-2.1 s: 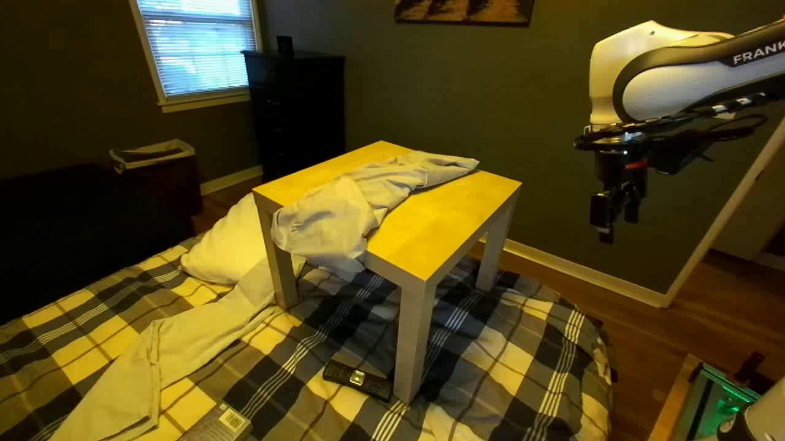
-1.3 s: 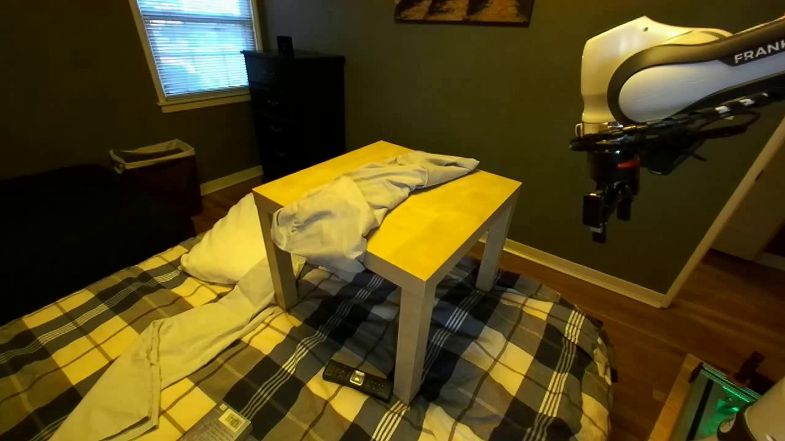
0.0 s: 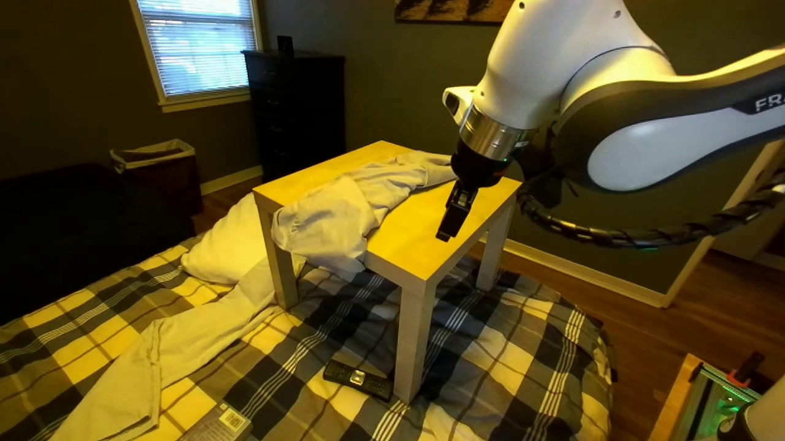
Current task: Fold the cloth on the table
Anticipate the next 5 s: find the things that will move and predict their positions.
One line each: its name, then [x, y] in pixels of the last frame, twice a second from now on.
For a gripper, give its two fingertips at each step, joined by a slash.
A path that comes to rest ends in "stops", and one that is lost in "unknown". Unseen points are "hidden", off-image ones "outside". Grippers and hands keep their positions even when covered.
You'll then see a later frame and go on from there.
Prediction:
light grey cloth: [361, 203] [361, 203] [361, 203] [361, 203] [361, 203] [361, 203] [361, 203] [361, 203] [360, 204] [350, 208] [331, 215]
gripper: [454, 201]/[442, 236] [452, 201]/[441, 236] [402, 222]/[399, 266] [351, 221]/[358, 267] [337, 228]/[350, 271] [323, 245]/[342, 284] [323, 243]/[343, 278] [331, 250]/[346, 272] [331, 250]/[333, 252] [323, 252]/[323, 253] [276, 214]/[277, 214]

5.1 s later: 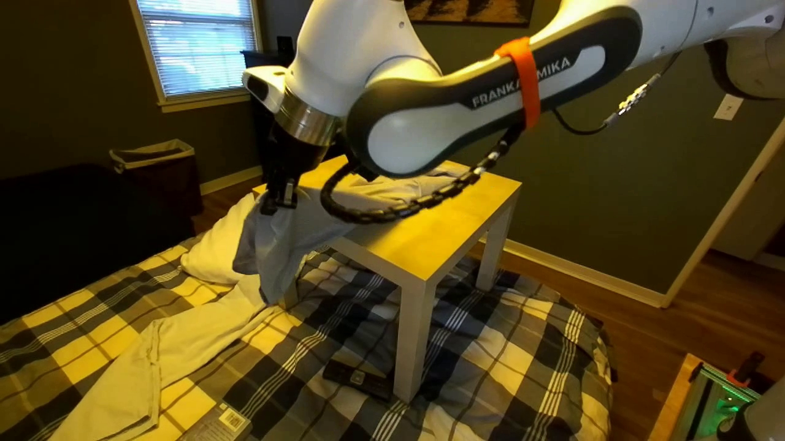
light grey cloth: [329, 216] [320, 203] [330, 160] [333, 159] [373, 156] [397, 177] [403, 185] [405, 188] [410, 191] [417, 193] [417, 194]
gripper: [269, 210]/[269, 211] [260, 166]/[260, 167] [314, 90]/[314, 90] [319, 89]/[318, 89] [382, 75]/[382, 75] [435, 119]/[434, 119] [428, 147]/[428, 147] [444, 158]/[443, 158] [467, 184]/[466, 184] [468, 156]/[458, 163] [438, 138]/[420, 151]

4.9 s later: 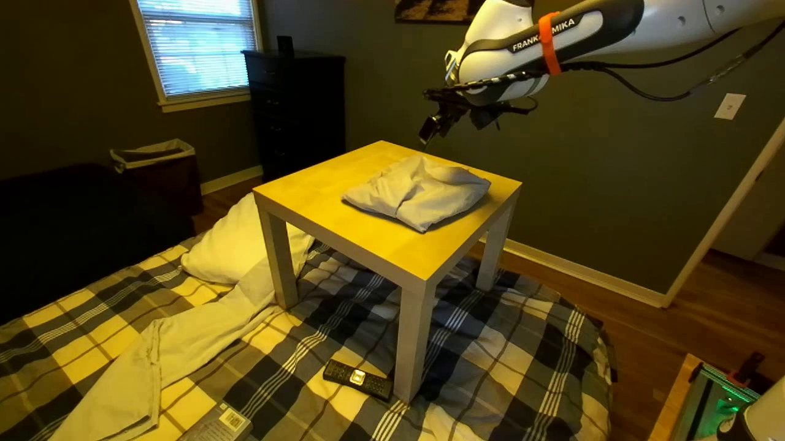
light grey cloth: [417, 194] [417, 194] [417, 194] [416, 194] [416, 195] [415, 192] [409, 177] stops
gripper: [440, 136]/[423, 149] [433, 149]/[417, 161] [423, 159]/[410, 169] [425, 161]/[413, 171] [414, 172]/[409, 177] [411, 164]/[410, 164] [405, 133]/[405, 133] [402, 147]/[402, 148] [399, 163]/[399, 163] [399, 164]/[398, 167] [403, 128]/[396, 141]

